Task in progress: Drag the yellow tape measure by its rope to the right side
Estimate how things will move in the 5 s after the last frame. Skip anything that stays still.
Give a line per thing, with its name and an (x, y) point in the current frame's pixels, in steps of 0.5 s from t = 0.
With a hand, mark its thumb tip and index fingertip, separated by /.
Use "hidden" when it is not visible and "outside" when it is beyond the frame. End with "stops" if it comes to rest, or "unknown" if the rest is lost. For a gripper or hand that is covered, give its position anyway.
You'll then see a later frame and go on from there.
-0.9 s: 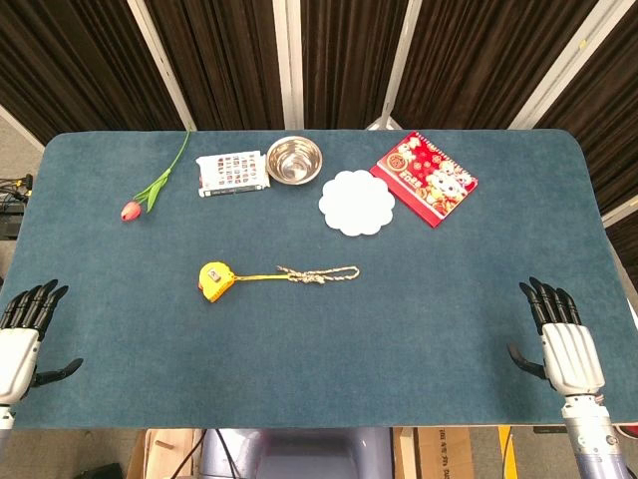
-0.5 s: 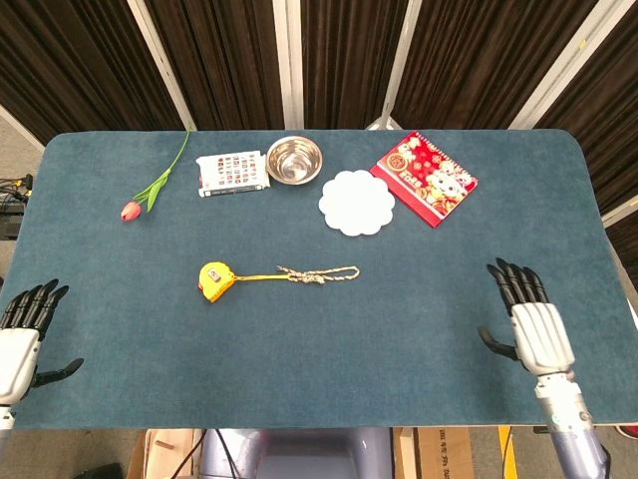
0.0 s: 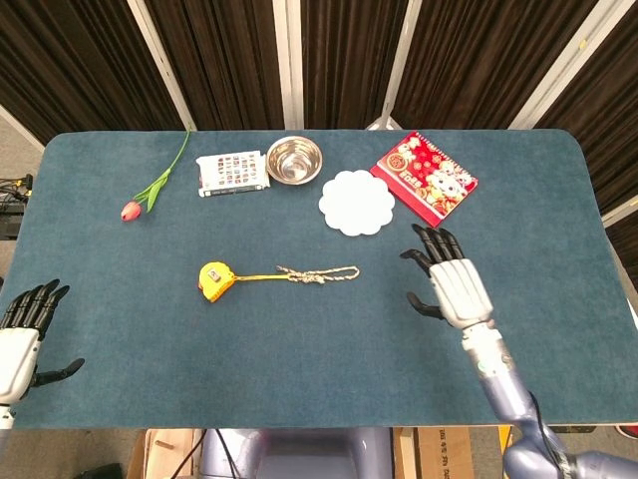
yellow tape measure: (216, 280) (216, 280) (216, 280) (216, 280) (216, 280) (216, 280) (216, 280) (223, 280) (248, 280) (292, 278) (353, 273)
knotted braided rope: (318, 274) (318, 274) (318, 274) (318, 274) (318, 274) (318, 274) (315, 274) (325, 269) (350, 260) (392, 250) (455, 243)
right robot hand: (408, 294)/(401, 255) (363, 291)/(357, 261) (345, 289)/(341, 268) (343, 286)/(343, 270) (343, 283)/(343, 271) (346, 281)/(346, 272) (340, 278)/(341, 271) (352, 271)/(354, 265) (377, 260)/(379, 253) (420, 248)/(424, 241) (484, 239)/(489, 233)

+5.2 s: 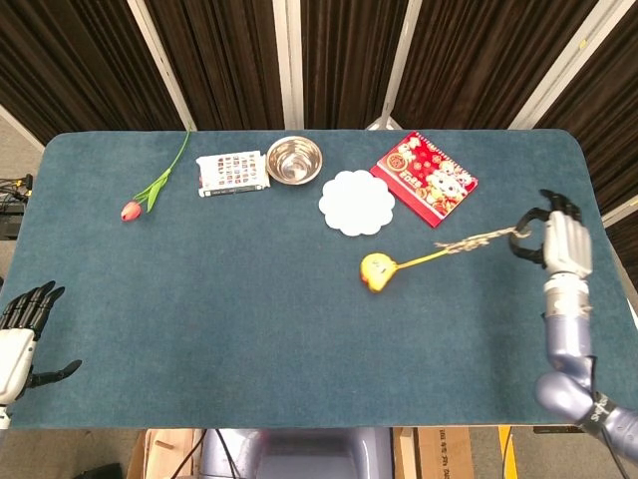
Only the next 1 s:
yellow tape measure: (379, 270) (444, 267) (458, 266)
knotted braided rope: (481, 239) (546, 233) (560, 268)
right robot hand: (511, 236)/(516, 230) (574, 226)/(580, 222) (572, 240)/(600, 206)

